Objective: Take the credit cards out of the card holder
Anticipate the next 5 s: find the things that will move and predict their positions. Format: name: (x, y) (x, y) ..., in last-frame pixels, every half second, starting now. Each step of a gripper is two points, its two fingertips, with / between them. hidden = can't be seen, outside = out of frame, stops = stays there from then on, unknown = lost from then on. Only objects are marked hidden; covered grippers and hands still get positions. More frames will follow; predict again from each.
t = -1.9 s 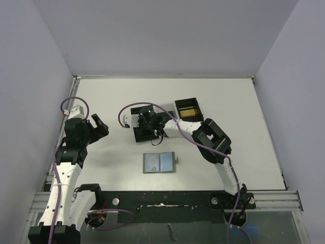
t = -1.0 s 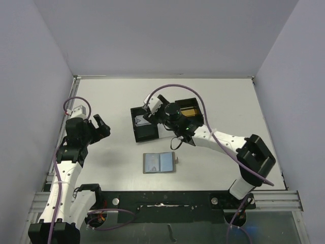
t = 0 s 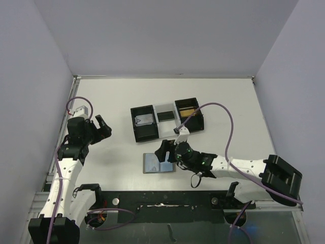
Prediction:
robot's left gripper: (96, 135)/(110, 129) (96, 135)/(110, 129) (96, 135)/(110, 129) (108, 134)/(119, 130) (144, 154)/(150, 154) (149, 157)/(154, 156) (148, 158)/(153, 156) (150, 158)/(154, 157) (151, 160)/(154, 160) (153, 162)/(157, 161) (163, 162)/(168, 161)
robot's right gripper: (155, 151)/(168, 150) (150, 156)/(159, 156) (154, 158)/(158, 158) (157, 157)/(157, 157) (157, 157)/(157, 157) (157, 157)/(157, 157) (158, 157)/(158, 157) (157, 158)/(158, 158) (160, 156)/(164, 157) (165, 153)/(171, 154) (169, 151)/(174, 153)

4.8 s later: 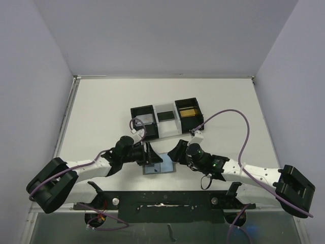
robot's right gripper: (168, 153)/(174, 155) (171, 151)/(176, 152) (165, 156)/(168, 157) (167, 160)/(169, 161) (166, 159)/(168, 160) (167, 161)/(170, 161) (166, 161)/(169, 161) (166, 161)/(167, 161) (166, 161)/(168, 162) (167, 162)/(169, 163) (164, 161)/(167, 161)

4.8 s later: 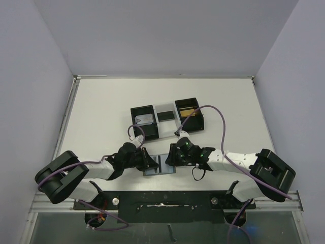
silver card with black stripe: (157, 164) (156, 164) (156, 163) (155, 163) (154, 163) (154, 162) (153, 159) (152, 158) (151, 154) (152, 151) (152, 150)
robot's left gripper: (159, 165)/(159, 165) (158, 165)/(159, 165) (159, 163)/(159, 163) (157, 164)/(157, 164) (157, 163)/(158, 163) (157, 163)/(157, 163) (150, 160)/(150, 160) (149, 159)/(149, 159) (147, 154)/(147, 154) (148, 153)/(148, 153) (148, 152)/(148, 152)
robot's right gripper: (166, 162)/(168, 162) (166, 161)/(168, 161) (166, 161)/(168, 161) (163, 160)/(165, 160) (162, 164)/(165, 164) (162, 162)/(166, 163) (167, 153)/(176, 154) (168, 153)/(178, 153) (164, 147)/(171, 147) (156, 150)/(158, 149) (155, 152)/(155, 151)

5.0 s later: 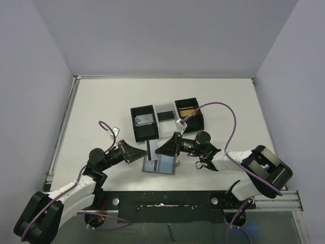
silver card with black stripe: (152, 150) (152, 149) (156, 142) (158, 130) (149, 120) (142, 119) hidden hidden hidden hidden (144, 120)
robot's left gripper: (148, 152)/(148, 152) (148, 152)/(148, 152) (147, 153)/(148, 152) (124, 134)/(134, 131) (99, 133)/(110, 128) stops
robot's right gripper: (155, 151)/(155, 151) (153, 151)/(153, 151) (154, 151)/(154, 151) (162, 131)/(162, 131) (150, 120)/(150, 120) (145, 118)/(145, 118) (143, 115)/(143, 115) (143, 116)/(143, 116) (143, 119)/(143, 116) (142, 122)/(143, 115) (145, 113)/(152, 104)

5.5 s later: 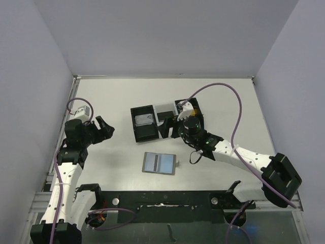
silver card with black stripe: (153, 163) (153, 163) (153, 163) (153, 163) (154, 163) (154, 163) (154, 163) (155, 163) (159, 163) stops
robot's left gripper: (102, 132)/(113, 128) (129, 143)/(135, 140) (144, 160)/(148, 159) (147, 163)/(150, 162) (150, 162)/(150, 162) (148, 162)/(148, 162) (147, 162)/(148, 162) (147, 163)/(148, 163) (146, 163)/(147, 163) (145, 159)/(149, 159) (152, 164)/(155, 164)
robot's right gripper: (158, 127)/(169, 125) (160, 147)/(170, 149) (157, 154)/(163, 156) (156, 159)/(159, 161) (157, 161)/(158, 162) (158, 163)/(158, 163) (158, 162)/(159, 162) (156, 162)/(156, 162) (162, 162)/(162, 162) stops

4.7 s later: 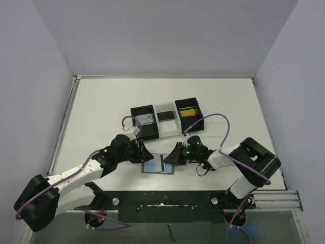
robot's left gripper: (149, 157)/(153, 157) (153, 165)/(154, 165) (155, 165)/(155, 165) (154, 165)/(154, 165) (149, 164)/(153, 163) (147, 160)/(153, 160) (144, 162)/(149, 162) (143, 161)/(150, 161) (148, 163)/(152, 162) (150, 164)/(150, 164) (146, 165)/(151, 164)

